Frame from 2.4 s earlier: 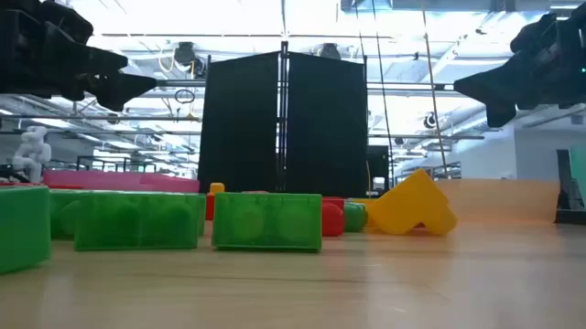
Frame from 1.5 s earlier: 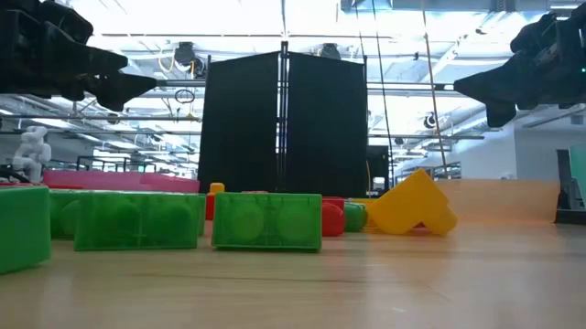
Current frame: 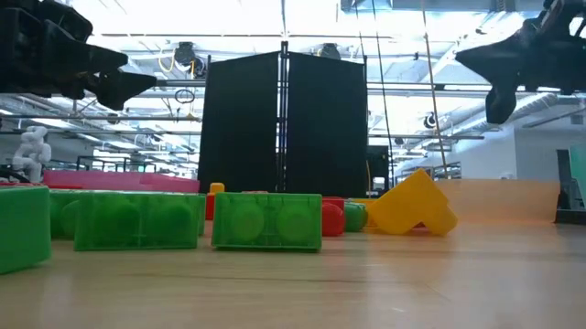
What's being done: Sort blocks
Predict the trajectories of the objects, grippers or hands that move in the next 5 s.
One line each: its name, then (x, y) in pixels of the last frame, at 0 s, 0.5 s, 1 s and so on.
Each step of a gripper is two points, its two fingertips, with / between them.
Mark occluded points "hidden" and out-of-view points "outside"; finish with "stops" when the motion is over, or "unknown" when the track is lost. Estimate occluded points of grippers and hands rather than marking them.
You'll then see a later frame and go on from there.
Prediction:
robot's left gripper: (155, 83)/(127, 62) (155, 47)/(128, 18) outside outside outside outside outside outside stops
robot's right gripper: (451, 62)/(451, 63) (462, 27)/(462, 28) (475, 4)/(475, 6) outside outside outside (379, 85)/(382, 89) (379, 160)/(380, 161) (356, 178)/(360, 177) (376, 204)/(381, 202) (383, 232)/(389, 227)

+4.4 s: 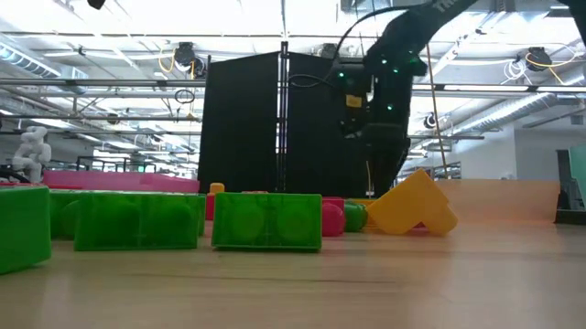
flat green block: hidden hidden hidden hidden (443, 143) (455, 174) hidden hidden hidden hidden hidden
robot's right gripper: (374, 200)/(379, 198) (378, 225)/(385, 221) (383, 226)/(387, 224) (357, 155)/(363, 156) (434, 143)/(446, 143) (447, 187)/(461, 186) (438, 197)/(463, 195) (385, 131)/(404, 142) (398, 105)/(398, 115) (407, 125)/(400, 141) (423, 189)/(411, 196)

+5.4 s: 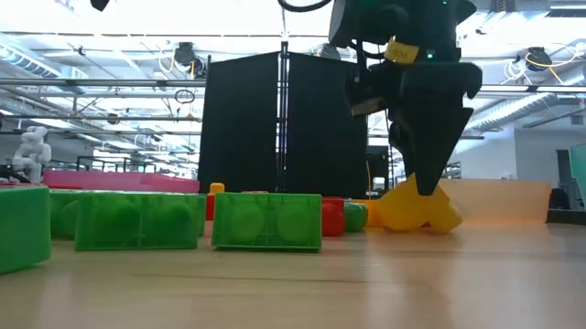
large yellow stepped block: (418, 206) (411, 194) (420, 146) (562, 26) hidden hidden hidden hidden hidden hidden hidden
robot's right gripper: (417, 212)/(411, 211) (425, 228)/(425, 226) (429, 166)/(429, 166) outside outside outside outside outside (572, 2)/(565, 47) (325, 48)/(339, 62) (263, 99)/(277, 108)

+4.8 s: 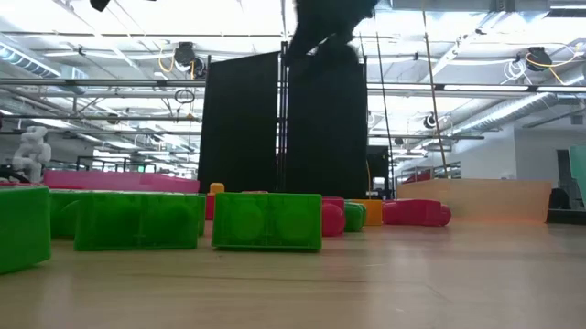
small red block: (255, 206) (255, 206) (255, 206) hidden hidden (203, 104) (193, 105) (171, 113) (164, 113) hidden hidden
robot's left gripper: (157, 1)/outside (155, 5)/(155, 3) (155, 6)/(155, 4) (154, 6)/(154, 4) (153, 8)/(154, 6) (151, 11)/(151, 9) stops
robot's right gripper: (281, 74)/(294, 86) (255, 139)/(270, 145) (243, 173)/(262, 176) (248, 220)/(265, 218) (251, 219)/(261, 218) (192, 111)/(203, 118) (183, 100)/(191, 107) (157, 100)/(164, 109) (161, 106)/(168, 113) (148, 134)/(155, 142) (142, 134)/(160, 150)

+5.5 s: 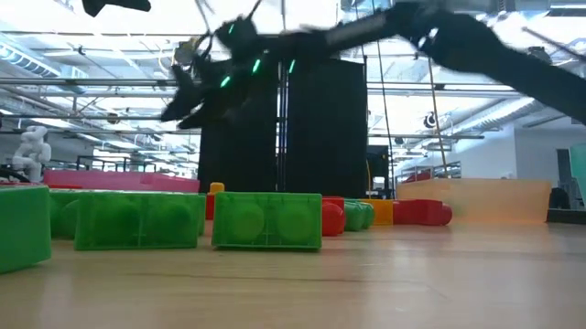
robot's right gripper: (169, 117)/(184, 125) (227, 147)/(245, 150) (206, 175)/(226, 181) (202, 190)/(223, 193) (213, 181)/(231, 183) (209, 181)/(227, 184) (214, 178)/(232, 180) (232, 193)/(235, 186) (236, 190)/(240, 184) (222, 162)/(239, 165) (229, 168)/(248, 168)

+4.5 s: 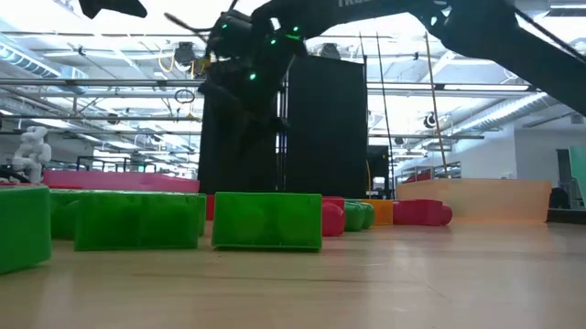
yellow two-stud block: hidden hidden hidden hidden hidden hidden hidden hidden (265, 200) (263, 181) (266, 142)
robot's right gripper: (222, 162)/(239, 165) (229, 168)/(248, 168) (237, 189)/(258, 188) (236, 206)/(258, 204) (238, 197)/(261, 199) (249, 186)/(275, 191) (236, 189)/(263, 193) (238, 207)/(268, 208) (263, 220)/(287, 217) (269, 217)/(279, 216) (288, 125)/(297, 129)

